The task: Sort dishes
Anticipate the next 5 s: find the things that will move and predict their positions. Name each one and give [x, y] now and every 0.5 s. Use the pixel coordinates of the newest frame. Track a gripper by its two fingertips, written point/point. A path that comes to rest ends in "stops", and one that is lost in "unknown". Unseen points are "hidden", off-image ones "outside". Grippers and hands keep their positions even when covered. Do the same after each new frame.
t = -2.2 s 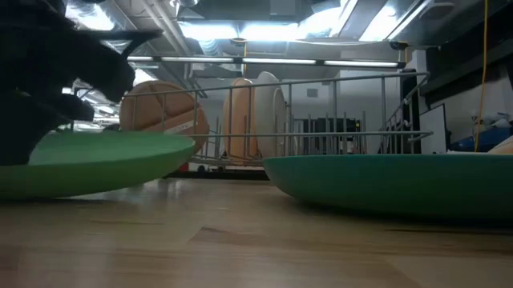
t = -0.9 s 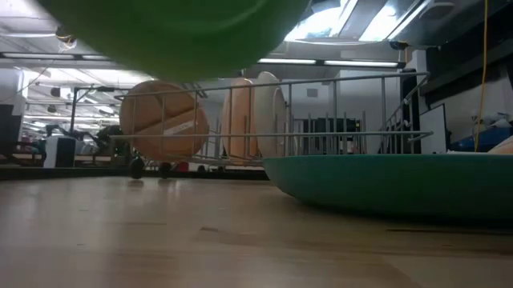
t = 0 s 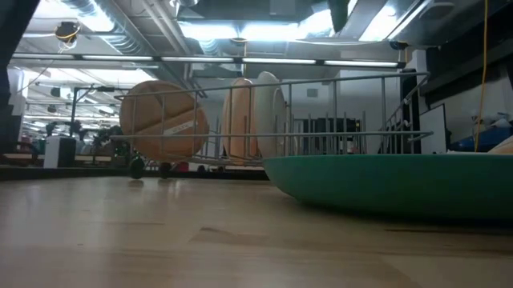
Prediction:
light green plate: [337, 0] [324, 54] [321, 80] [317, 100] [318, 102] [319, 102] [320, 102] [320, 101] [318, 100] [316, 107] [315, 114]
robot's left gripper: outside [319, 7]/[319, 7] [317, 48]/[317, 48] [312, 56]/[312, 56] [315, 54]/[315, 54] [315, 62]/[315, 62] [312, 61]/[312, 61] [313, 73]/[313, 73] [313, 64]/[313, 64] [308, 65]/[308, 65] [307, 75]/[307, 75]

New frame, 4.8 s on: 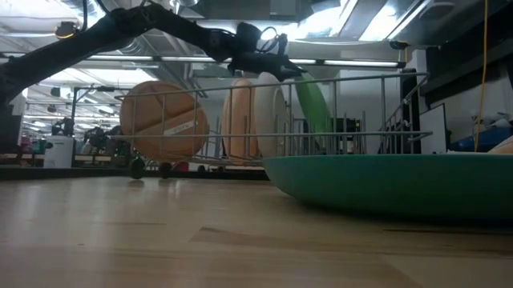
light green plate: [315, 112] [316, 116] [316, 118] [313, 118] [309, 115] [309, 113] [309, 115] [309, 116] [309, 119] [308, 123] [307, 128]
robot's left gripper: [307, 73]/[307, 73] [310, 76]/[310, 75] [308, 79]/[310, 75] [306, 77]/[309, 68] [302, 77]/[306, 69] [305, 76]/[308, 70] [298, 77]/[300, 74] [294, 79]/[298, 74] [295, 81]/[302, 75] [295, 74]/[302, 67] [338, 9]/outside

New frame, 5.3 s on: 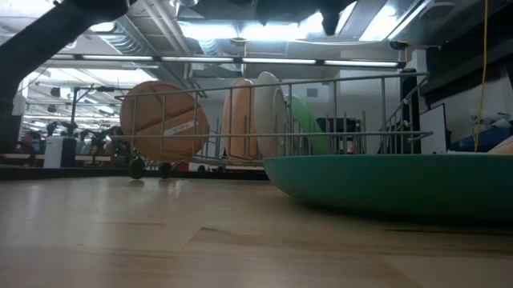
dark teal plate: [425, 186] [425, 186] [425, 186] [425, 186] [422, 185] [417, 182] hidden hidden hidden [383, 0] [369, 16]
robot's left gripper: outside [367, 16]/[359, 2] outside [318, 120]/[289, 118] [335, 189]/[318, 199] [325, 192]/[324, 192] [332, 82]/[332, 82] outside outside outside outside

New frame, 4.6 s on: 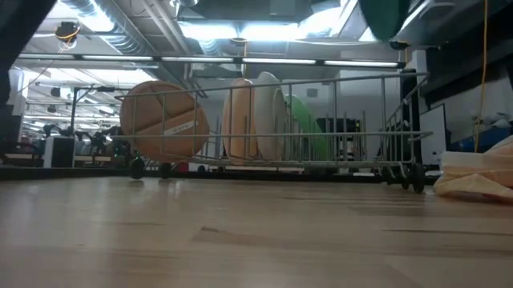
dark teal plate: [383, 0] [365, 19] [348, 39] [337, 70] [335, 93] [333, 106] [341, 88] [339, 104] [336, 106] [336, 110] [333, 113]
robot's left gripper: outside [325, 2]/[325, 2] outside [325, 27]/[325, 27] [329, 54]/[329, 54] [329, 64]/[329, 64] [331, 50]/[331, 50] [330, 63]/[330, 63] [328, 62]/[328, 62] [327, 71]/[327, 71] [326, 75]/[328, 72]

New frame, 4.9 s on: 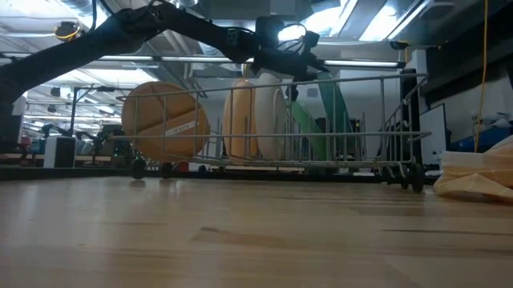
dark teal plate: [335, 112] [324, 116] [325, 117] [326, 118] [326, 121] [324, 128] stops
robot's left gripper: [327, 75]/[328, 72] [317, 80]/[320, 74] [318, 79]/[320, 74] [317, 79]/[319, 73] [317, 79]/[319, 73] [315, 76]/[317, 71] [315, 70]/[317, 65] [299, 49]/[302, 45] [268, 40]/[272, 39] [253, 48]/[257, 47] [254, 48]/[258, 47]
robot's right gripper: outside outside outside outside [360, 26]/[364, 30] [330, 55]/[333, 61] [312, 87]/[315, 91] [312, 79]/[314, 83] [299, 93]/[302, 95] [311, 108]/[315, 107] [318, 106]/[323, 105]

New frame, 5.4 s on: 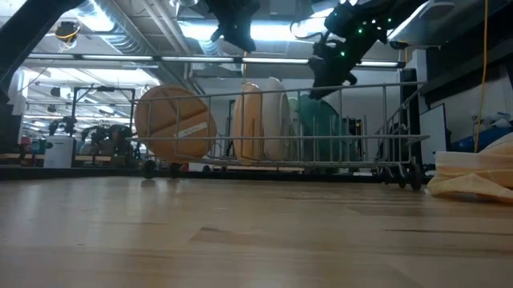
grey wire dish rack: [281, 132] [281, 132] [281, 132] [281, 132] [281, 132] [281, 132] [280, 130] [279, 126] [282, 120] stops
orange divided plate: [176, 124] [176, 124] [176, 124] [176, 124] [176, 124] [176, 124] [171, 123] [166, 119] [167, 113] [162, 115] [159, 115]
robot's left gripper: [251, 52]/[254, 51] [233, 60]/[235, 57] [229, 56]/[228, 51] [223, 91]/[221, 90] [232, 87]/[232, 86] [226, 110]/[225, 109] [220, 112]/[219, 111] [219, 111]/[218, 111] [225, 93]/[224, 92] [223, 88]/[223, 87] [222, 85]/[221, 77]
robot's right gripper: [312, 99]/[318, 99] [307, 106]/[313, 107] [310, 107]/[316, 107] [310, 107]/[316, 107] [310, 107]/[316, 107] [311, 107]/[317, 107] [318, 104]/[325, 103] [309, 86]/[316, 86] [309, 86]/[316, 87] [312, 92]/[319, 92] [317, 67]/[324, 69]

